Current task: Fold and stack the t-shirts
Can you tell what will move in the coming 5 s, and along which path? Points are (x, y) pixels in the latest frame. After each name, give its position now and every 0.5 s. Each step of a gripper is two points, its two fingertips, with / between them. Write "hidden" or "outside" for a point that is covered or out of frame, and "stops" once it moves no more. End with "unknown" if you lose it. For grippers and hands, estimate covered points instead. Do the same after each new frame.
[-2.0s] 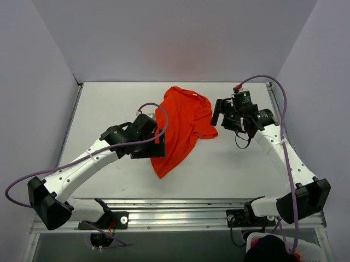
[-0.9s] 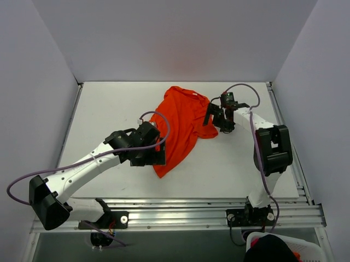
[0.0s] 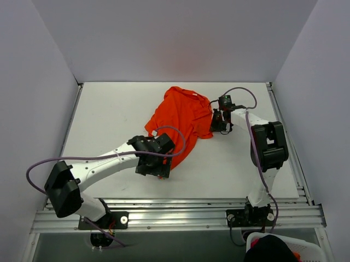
orange t-shirt: (178, 126) (178, 126) (179, 126) (179, 126) (181, 126) (193, 126) (207, 126) (211, 130) (191, 148) (186, 152) (186, 152)
robot's left gripper: (146, 174)/(164, 178) (152, 172)/(168, 180) (159, 170)/(170, 177) (159, 169)/(167, 174) (159, 168)/(159, 168) (137, 87)/(137, 87) (110, 90)/(110, 90) (131, 92)/(131, 92) (124, 110)/(138, 107) (124, 105)/(142, 101) (131, 149)/(148, 144)
robot's right gripper: (210, 130)/(211, 130) (214, 131)/(215, 131) (219, 130)/(220, 130) (220, 131)/(221, 131) (224, 128)/(225, 129) (261, 47)/(262, 48) (322, 30)/(324, 30) (273, 52)/(274, 52) (219, 87)/(236, 95) (238, 86)/(257, 97) (224, 106)/(241, 115)

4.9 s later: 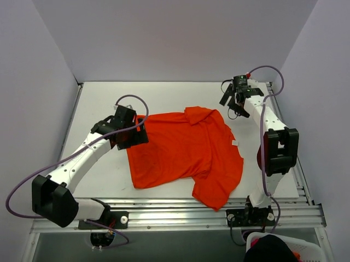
orange t-shirt: (186, 152) (186, 152) (186, 152) (186, 152) (186, 152) (186, 152) (185, 151) (180, 145) (176, 132) (174, 120) (174, 121)
robot's left gripper: (131, 146)/(147, 141) (135, 145)/(150, 138) (133, 157)/(149, 153) (138, 174)/(154, 172) (143, 175)/(157, 174) (145, 180)/(158, 178) (149, 175)/(150, 175) (143, 167)/(143, 167) (136, 151)/(136, 151) (117, 127)/(127, 123) (103, 126)/(119, 120)
robot's right gripper: (225, 105)/(242, 114) (217, 113)/(233, 121) (228, 119)/(246, 131) (226, 157)/(247, 167) (223, 185)/(242, 196) (218, 188)/(235, 198) (217, 182)/(225, 186) (209, 164)/(210, 165) (211, 144)/(212, 145) (212, 133)/(227, 137) (220, 134)/(237, 140)

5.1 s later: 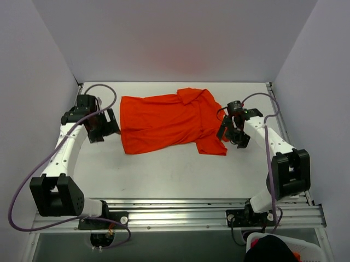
orange t-shirt: (173, 121) (173, 121) (173, 121) (173, 121) (173, 121) (173, 121) (173, 121) (174, 120) (177, 115) (165, 132) (181, 148)
robot's left gripper: (104, 139)/(120, 132) (107, 151)/(122, 144) (106, 153)/(122, 146) (109, 156)/(121, 150) (118, 165)/(130, 156) (120, 159)/(132, 151) (128, 153)/(132, 150) (128, 146)/(128, 146) (104, 116)/(104, 116) (69, 106)/(69, 106) (99, 86)/(99, 86)
robot's right gripper: (221, 140)/(237, 147) (217, 152)/(232, 158) (217, 149)/(229, 154) (222, 152)/(223, 152) (222, 152)/(223, 152) (223, 151)/(224, 151) (224, 148)/(225, 148) (224, 141)/(225, 142) (235, 92)/(236, 92) (270, 78)/(271, 79) (246, 57)/(247, 58)

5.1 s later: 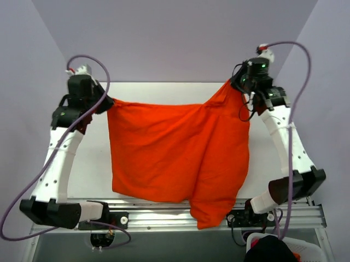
orange t-shirt: (184, 151) (183, 151) (183, 152) (183, 152) (183, 152) (183, 152) (183, 152) (183, 152) (182, 152) (181, 150) (180, 143)
robot's left gripper: (112, 99)/(112, 99) (118, 119)/(129, 110) (96, 92)/(104, 77) (120, 123)/(132, 111) (119, 123)/(132, 112) (119, 127)/(132, 116) (119, 131)/(132, 120) (118, 131)/(132, 120) (119, 131)/(133, 121) (120, 128)/(133, 118) (121, 124)/(135, 114)
robot's right gripper: (232, 78)/(233, 78) (207, 77)/(223, 83) (216, 75)/(234, 83) (192, 96)/(207, 103) (195, 101)/(210, 109) (199, 107)/(214, 114) (199, 107)/(211, 112) (199, 108)/(208, 112) (202, 107)/(204, 108) (196, 104)/(197, 105) (180, 85)/(189, 94)

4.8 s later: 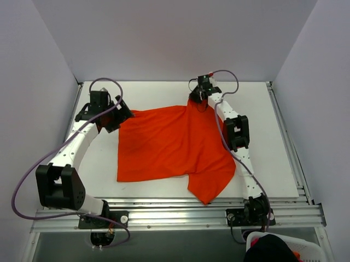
orange t-shirt: (179, 145) (180, 141) (182, 140) stops
robot's left gripper: (120, 126)/(134, 116) (121, 119)/(135, 110) (117, 130)/(133, 122) (119, 158)/(136, 151) (121, 180)/(136, 170) (117, 182)/(131, 171) (122, 177)/(131, 171) (128, 173)/(128, 173) (128, 171)/(128, 171) (126, 169)/(126, 169) (113, 164)/(113, 164)
robot's right gripper: (189, 99)/(190, 99) (185, 81)/(195, 92) (229, 83)/(246, 97) (233, 142)/(252, 154) (229, 146)/(247, 158) (230, 143)/(248, 154) (236, 143)/(255, 155) (235, 161)/(250, 172) (232, 163)/(244, 170) (233, 164)/(234, 165) (236, 161)/(237, 161)

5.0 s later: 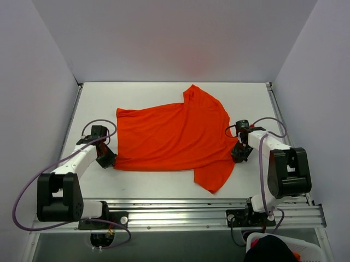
orange t-shirt: (181, 138) (181, 134) stops
robot's left gripper: (113, 165)/(113, 165) (112, 162)/(112, 162) (109, 145)/(109, 145) (112, 149)/(113, 149) (98, 141)/(108, 132) (109, 161)/(116, 154) (111, 156)/(117, 150) (115, 151)/(115, 150) (114, 141)/(114, 141) stops
robot's right gripper: (236, 161)/(237, 162) (241, 159)/(242, 160) (241, 144)/(242, 145) (238, 147)/(245, 150) (239, 140)/(253, 148) (230, 149)/(242, 156) (230, 149)/(242, 156) (228, 154)/(239, 160) (215, 170)/(228, 174) (208, 178)/(220, 181) (207, 175)/(210, 176)

